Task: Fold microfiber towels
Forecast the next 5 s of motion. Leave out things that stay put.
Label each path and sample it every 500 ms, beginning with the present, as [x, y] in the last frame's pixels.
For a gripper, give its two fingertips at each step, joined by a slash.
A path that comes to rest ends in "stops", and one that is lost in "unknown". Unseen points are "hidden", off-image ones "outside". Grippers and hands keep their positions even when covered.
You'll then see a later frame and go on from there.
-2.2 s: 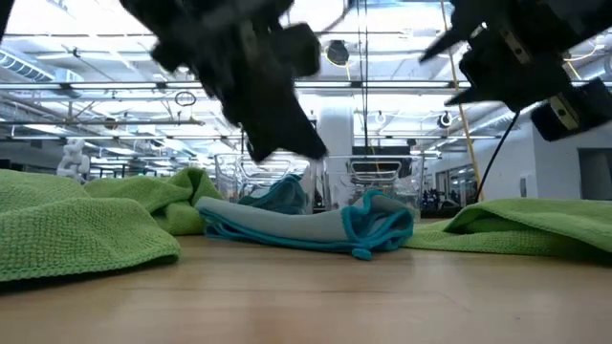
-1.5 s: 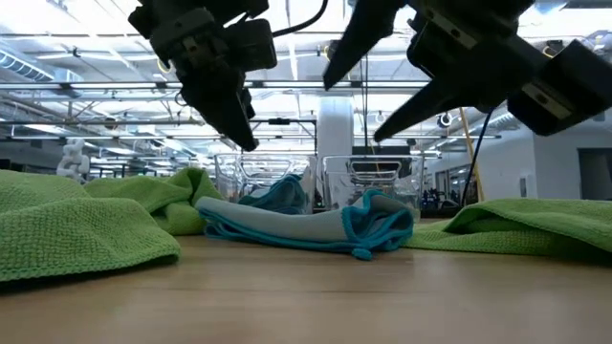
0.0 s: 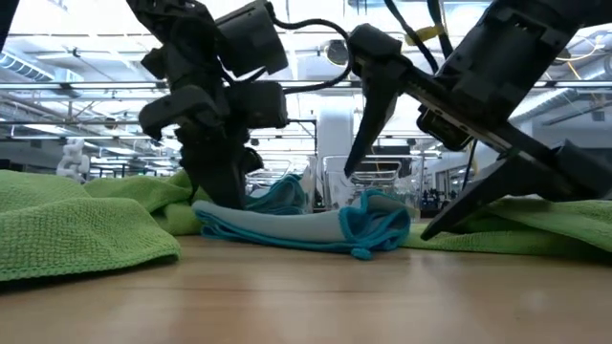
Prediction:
gray towel with teal trim: [305, 226] [307, 226] [309, 226] [310, 226] [307, 225] [301, 223] [293, 219] [234, 190] [252, 86] [308, 20] [338, 6]
green microfiber towel: [69, 229] [69, 229] [69, 229] [69, 229] [69, 229] [69, 229] [69, 229] [53, 232] stops
green microfiber towel: [507, 228] [507, 231] [507, 231] [507, 230] [506, 230] [503, 231] [494, 233] stops
robot's left gripper: [243, 226]/[242, 226] [247, 236]/[246, 236] [247, 236]/[246, 236] [245, 237]/[244, 237] [247, 236]/[247, 236] [244, 236]/[244, 235] [245, 236]/[244, 235] [207, 155]/[204, 143] [208, 69]/[201, 22] [243, 12]/outside outside
robot's right gripper: [351, 181]/[422, 235] [333, 195]/[404, 251] [315, 196]/[384, 256] [346, 198]/[424, 253] [328, 204]/[385, 251] [331, 215]/[366, 244] [338, 222]/[341, 226] [285, 171]/[288, 176] [276, 40]/[278, 44] outside outside

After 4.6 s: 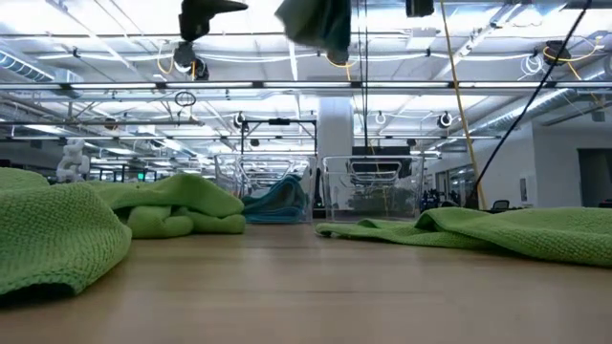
gray towel with teal trim: [319, 10] [342, 5] [363, 2] [373, 1] hidden hidden hidden hidden hidden hidden hidden
robot's left gripper: [249, 8]/outside outside outside outside outside outside outside outside [362, 18]/outside outside outside

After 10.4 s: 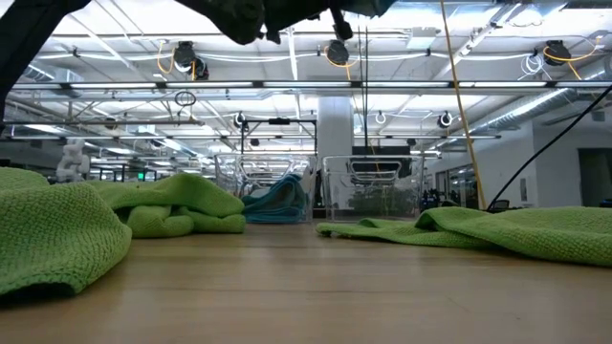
gray towel with teal trim: [363, 2] [350, 66] [287, 126] [281, 152] [279, 167] [274, 179] [271, 188] stops
robot's left gripper: outside [353, 43]/[353, 42] [304, 114]/[305, 112] [302, 138]/[302, 137] [295, 156]/[295, 155] [282, 176]/[284, 174] [262, 159]/[273, 152] [267, 136]/[274, 131] [283, 183]/[284, 183] [297, 164]/[298, 163] [258, 67]/[260, 65]

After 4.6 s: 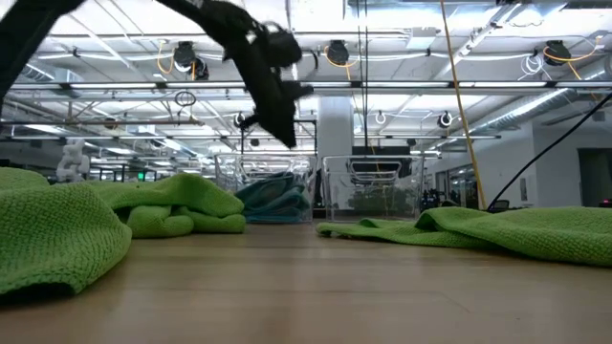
green microfiber towel: [164, 205] [164, 205] [164, 205] [164, 205] [166, 200] [174, 175] [205, 86] [242, 33] [271, 7] [280, 4] [288, 2]
robot's left gripper: [293, 147]/[295, 146] [244, 55]/[246, 52] [188, 69]/[200, 56] [47, 158]/[66, 158] [61, 212]/[64, 213] [135, 140]/[135, 140] [198, 9]/[198, 9] outside outside outside outside

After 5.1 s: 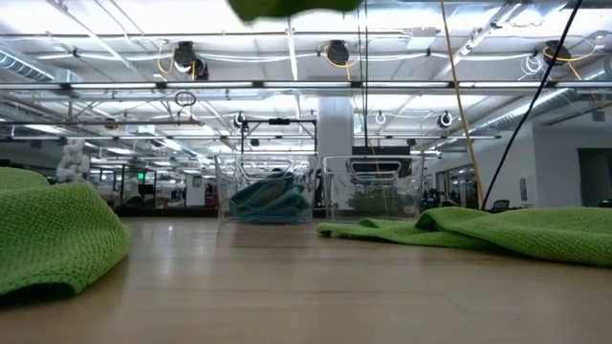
green microfiber towel: [290, 1] [277, 0] [297, 2] [309, 2] [327, 1] [348, 0] hidden hidden hidden hidden hidden
robot's left gripper: outside outside outside outside outside [268, 2]/outside outside outside outside outside outside

